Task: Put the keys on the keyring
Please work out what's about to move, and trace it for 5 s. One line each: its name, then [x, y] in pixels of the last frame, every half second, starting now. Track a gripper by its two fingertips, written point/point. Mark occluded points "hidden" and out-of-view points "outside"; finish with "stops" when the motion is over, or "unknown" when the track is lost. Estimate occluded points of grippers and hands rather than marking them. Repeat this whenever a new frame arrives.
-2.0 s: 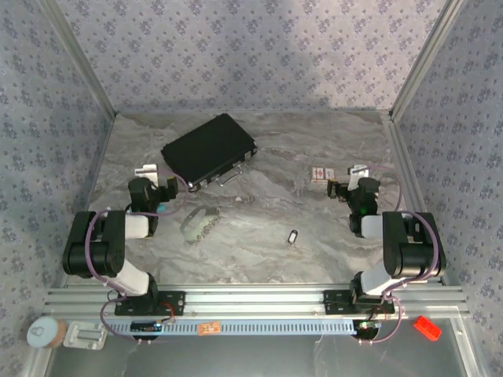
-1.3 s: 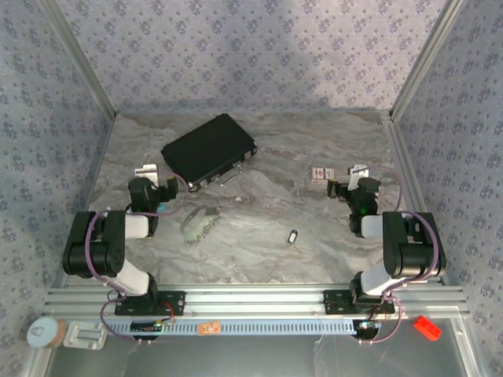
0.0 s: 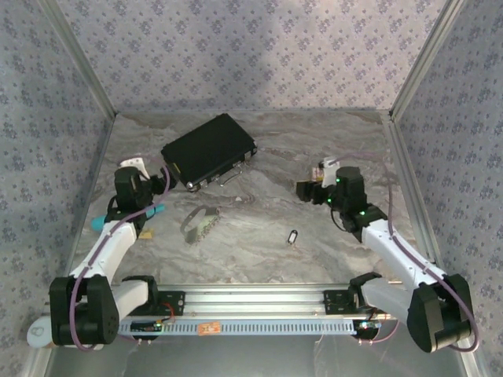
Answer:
metal keyring plate with rings: [200, 224] [200, 224] [200, 224] [200, 224] [199, 222] [198, 215] [204, 210] [218, 213] [230, 224] [239, 231] [242, 230]
robot's left gripper: [149, 177]/[173, 167] [176, 224]/[191, 213] [179, 249]/[187, 242] [183, 246]/[187, 242] [185, 245]/[188, 242] [186, 234]/[186, 234] [192, 201]/[192, 201] [219, 205]/[219, 205] [237, 218]/[237, 218] [241, 221]/[241, 221] [242, 221]/[242, 221]
robot's right gripper: [299, 183]/[316, 180] [270, 206]/[286, 199] [268, 204]/[284, 197] [269, 203]/[285, 196] [269, 203]/[285, 196] [270, 202]/[287, 194] [274, 193]/[296, 185] [266, 199]/[283, 180] [249, 226]/[252, 212] [245, 228]/[246, 219] [244, 222]/[244, 222]

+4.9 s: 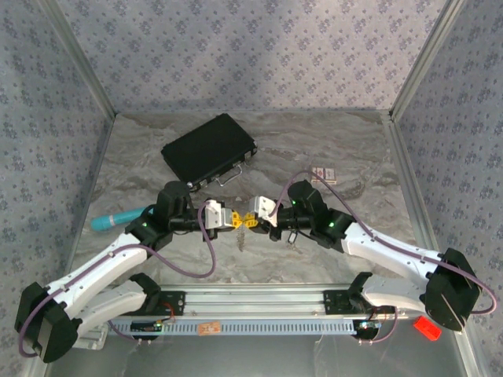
metal keyring plate with rings: [241, 232] [246, 224] [244, 237] [244, 237] [244, 237] [247, 231] [250, 232] [248, 233] [248, 235] stops
robot's right gripper: [244, 223]/[244, 221] [246, 216]/[246, 216] [246, 223]/[246, 223] [245, 223]/[245, 223] [246, 226]/[247, 221] [256, 224]/[257, 215] [251, 222]/[252, 215] [250, 220]/[250, 220] [249, 226]/[249, 225] [249, 230]/[248, 227] [254, 232]/[254, 226]

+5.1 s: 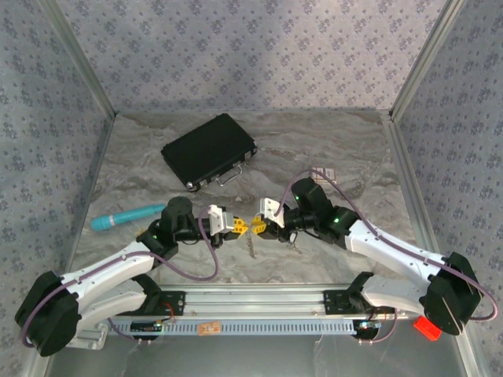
metal keyring plate with rings: [250, 238] [252, 240] [249, 238] [249, 240] [249, 235] [244, 228] stops
robot's left gripper: [247, 228]/[247, 228] [248, 228]/[248, 228] [247, 229]/[247, 232] [247, 231]/[247, 231] [245, 219]/[245, 219] stops
robot's right gripper: [253, 230]/[253, 224] [250, 228]/[250, 228] [249, 231]/[249, 231] [249, 234]/[249, 229] [273, 205]/[277, 201] [296, 225]/[303, 225] [284, 240]/[293, 238] [284, 243]/[290, 241] [286, 242]/[291, 240] stops

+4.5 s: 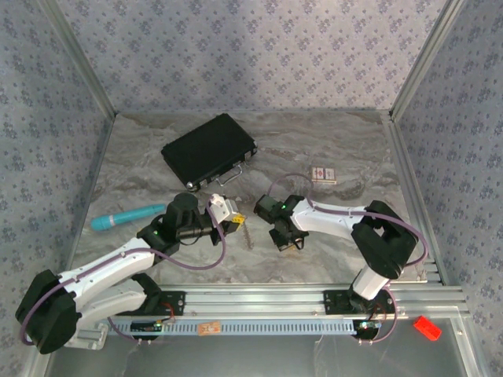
key with black tag: [292, 243] [291, 243] [290, 243] [285, 241] [266, 230] [255, 234] [252, 234] [252, 231] [252, 228] stops
robot's left gripper: [243, 219]/[243, 219] [243, 219]/[243, 219] [243, 219]/[243, 219] [243, 220]/[243, 220] [244, 220]/[244, 220] [246, 227]/[246, 227] [247, 230]/[247, 230] [247, 227]/[247, 227] [248, 226]/[248, 226] [247, 224]/[247, 224] [247, 222]/[247, 222]
robot's right gripper: [289, 242]/[290, 241] [288, 242]/[291, 240] [289, 241]/[291, 241] [285, 232]/[286, 231] [269, 222]/[269, 222] [257, 232]/[257, 232] [254, 230]/[254, 229] [255, 225]/[255, 224] [253, 223]/[254, 223] [256, 221]/[256, 221] [255, 219]/[255, 219]

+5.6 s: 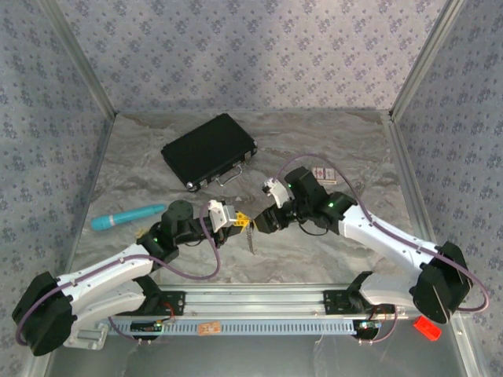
key with black tag: [252, 225] [254, 227] [256, 230] [257, 232] stops
robot's left gripper: [249, 220]/[249, 220] [253, 225]/[253, 225] [254, 227]/[254, 227] [254, 228]/[254, 228] [252, 226]/[253, 231] [253, 230]/[253, 231] [252, 230]/[252, 230] [253, 225]/[254, 229] [251, 225]/[252, 231] [254, 229]/[254, 229] [255, 229]/[255, 229]
robot's right gripper: [254, 223]/[264, 215] [259, 228]/[263, 215] [256, 227]/[257, 221] [256, 227]/[256, 227] [255, 227]/[255, 226] [256, 230]/[256, 230] [260, 232]/[262, 222] [256, 228]/[256, 228] [258, 230]/[258, 229] [257, 232]/[257, 229] [263, 233]/[265, 221]

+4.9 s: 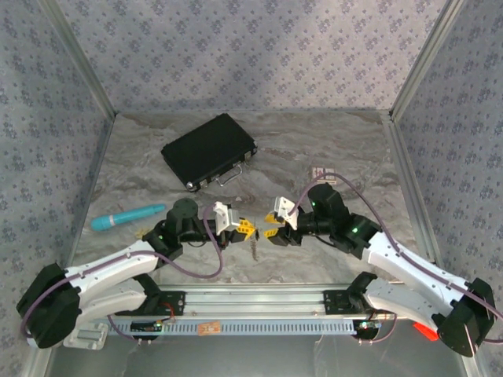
robot's right gripper: [264, 233]/[266, 221] [260, 229]/[261, 222] [260, 228]/[260, 228] [260, 229]/[260, 229] [258, 233]/[258, 232] [263, 235]/[265, 224] [261, 231]/[261, 231] [260, 232]/[261, 225] [258, 233]/[259, 226] [258, 231]/[258, 230] [258, 230]/[258, 230]

